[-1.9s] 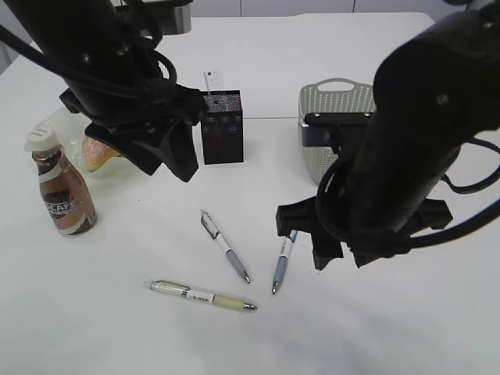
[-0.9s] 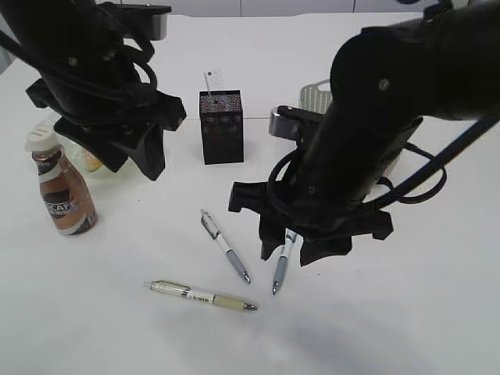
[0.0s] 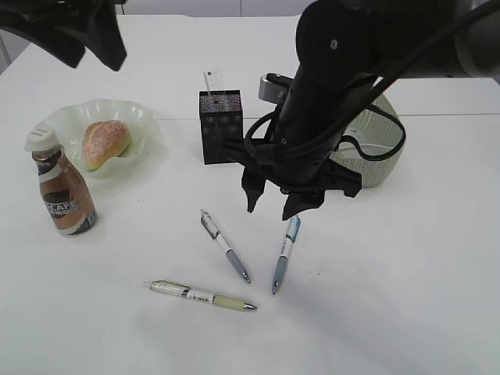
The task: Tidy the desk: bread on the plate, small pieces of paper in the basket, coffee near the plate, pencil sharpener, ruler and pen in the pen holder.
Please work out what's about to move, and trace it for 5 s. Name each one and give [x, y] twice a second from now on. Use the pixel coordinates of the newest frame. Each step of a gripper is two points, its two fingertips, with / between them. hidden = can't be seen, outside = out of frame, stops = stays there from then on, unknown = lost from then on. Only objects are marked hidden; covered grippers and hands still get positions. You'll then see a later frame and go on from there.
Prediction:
robot's left gripper: [75, 56]/[111, 58] outside/[15, 16] outside/[11, 14] stops
robot's right gripper: [251, 206]/[281, 214] [256, 210]/[285, 217] [276, 215]/[303, 223] [267, 218]/[293, 226] [274, 236]/[301, 243] [272, 246]/[298, 253] [271, 250]/[297, 257] [271, 250]/[297, 257] [269, 249]/[295, 256] [266, 253]/[292, 261] [268, 253]/[294, 260]

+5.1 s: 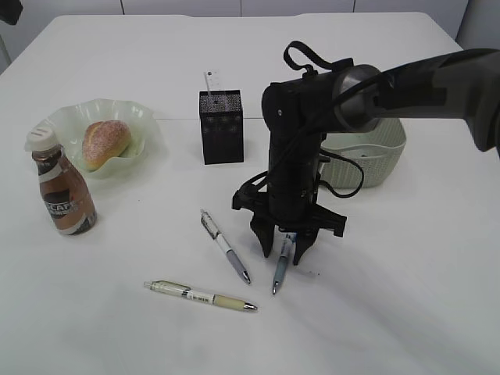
robot's left gripper: outside/[11, 14] outside/[11, 14] outside/[11, 14] outside outside outside outside outside outside outside outside

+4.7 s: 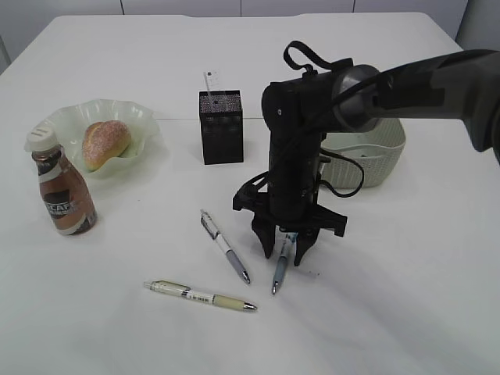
blue-grip pen: [286, 255] [281, 248] [275, 241] [268, 233] [260, 206] [251, 141] [242, 76] [237, 52] [232, 42] [227, 46] [224, 59]
robot's right gripper: [270, 256]/[296, 263] [278, 258]/[284, 260] [271, 243]/[276, 244] [264, 227]/[269, 226] [260, 228]/[264, 226] [236, 108]/[241, 106] [233, 78]/[238, 77] [258, 57]/[263, 56] [233, 31]/[238, 30] [224, 55]/[229, 54] [223, 68]/[227, 67]

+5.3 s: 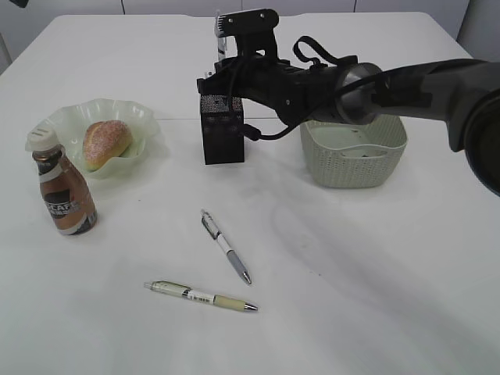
blue-grip pen: [223, 59] [219, 101] [218, 120] hidden hidden hidden hidden [218, 120] hidden hidden hidden
robot's right gripper: [222, 69]/[228, 67] [219, 71]/[232, 68] [222, 69]/[236, 65] [249, 112]/[263, 106] [239, 159]/[266, 153] [191, 190]/[220, 180] [192, 203]/[220, 194] [193, 213]/[220, 204] [198, 233]/[225, 222] [206, 237]/[226, 229] [217, 232]/[229, 227]

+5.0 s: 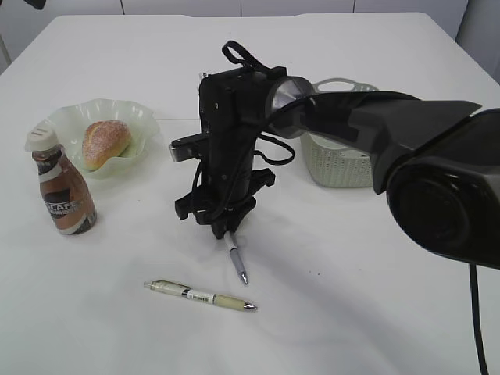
grey-grip pen: [230, 245] [232, 245] [236, 214] [242, 164] [244, 141] [217, 91] [214, 57] [214, 39] [221, 47] [220, 57] [220, 77]
robot's left gripper: outside outside outside outside outside outside outside outside [13, 6]/[43, 5] [21, 17]/[51, 17] [21, 17]/[51, 17]
robot's right gripper: [217, 232]/[230, 227] [226, 239]/[232, 236] [229, 226]/[234, 224] [233, 158]/[238, 156] [234, 124]/[239, 122] [210, 81]/[215, 79] [207, 33]/[211, 31] [213, 32]/[218, 31] [219, 34]/[223, 33] [219, 47]/[224, 46] [213, 55]/[224, 51]

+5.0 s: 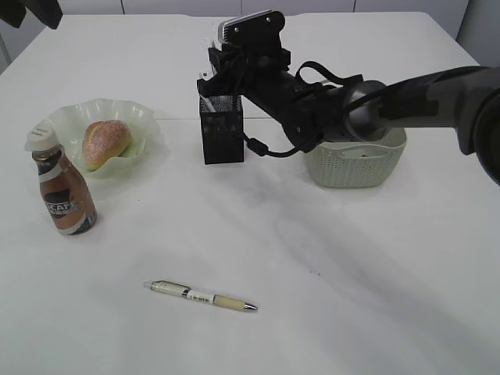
grey-grip pen: [220, 77] [217, 102] [216, 113] [216, 113] hidden [216, 113] hidden hidden hidden hidden hidden
robot's right gripper: [213, 55]/[224, 51] [211, 62]/[227, 56] [237, 30]/[255, 25] [240, 105]/[258, 96] [223, 167]/[245, 148] [208, 240]/[224, 215] [190, 287]/[200, 261] [192, 294]/[200, 266] [196, 293]/[204, 265] [196, 293]/[205, 265] [199, 288]/[211, 261]

